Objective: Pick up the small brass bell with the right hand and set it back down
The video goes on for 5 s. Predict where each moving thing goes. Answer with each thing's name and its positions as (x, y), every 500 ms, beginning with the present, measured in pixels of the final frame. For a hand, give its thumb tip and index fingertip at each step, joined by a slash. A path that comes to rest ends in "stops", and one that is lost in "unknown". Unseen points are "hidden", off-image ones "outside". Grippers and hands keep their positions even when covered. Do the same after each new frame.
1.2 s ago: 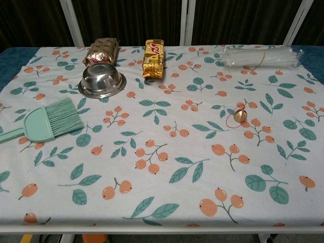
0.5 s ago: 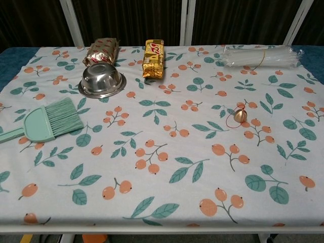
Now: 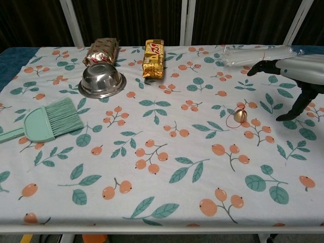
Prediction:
small brass bell with red string: (240, 116) (239, 116) (239, 115) (238, 115) (237, 114) (238, 115) (238, 115) (238, 100) (247, 81) (259, 69) (261, 72)
five-fingered robot hand: (277, 119)/(248, 74) (255, 118)/(237, 94) (245, 114)/(234, 100) (244, 112)/(238, 104) (243, 111)/(239, 106) (243, 110)/(239, 107) (243, 109)/(239, 107) (244, 93)/(240, 91) (253, 74)/(250, 71) (266, 63)/(262, 60) (268, 66)/(264, 63)

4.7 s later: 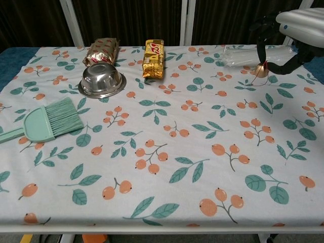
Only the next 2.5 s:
small brass bell with red string: (261, 71) (260, 73) (238, 103) (236, 113) (235, 116) (235, 116)
five-fingered robot hand: (267, 65)/(263, 62) (268, 66)/(264, 63) (245, 97)/(241, 94) (242, 108)/(237, 104) (254, 115)/(240, 95) (287, 111)/(263, 52)

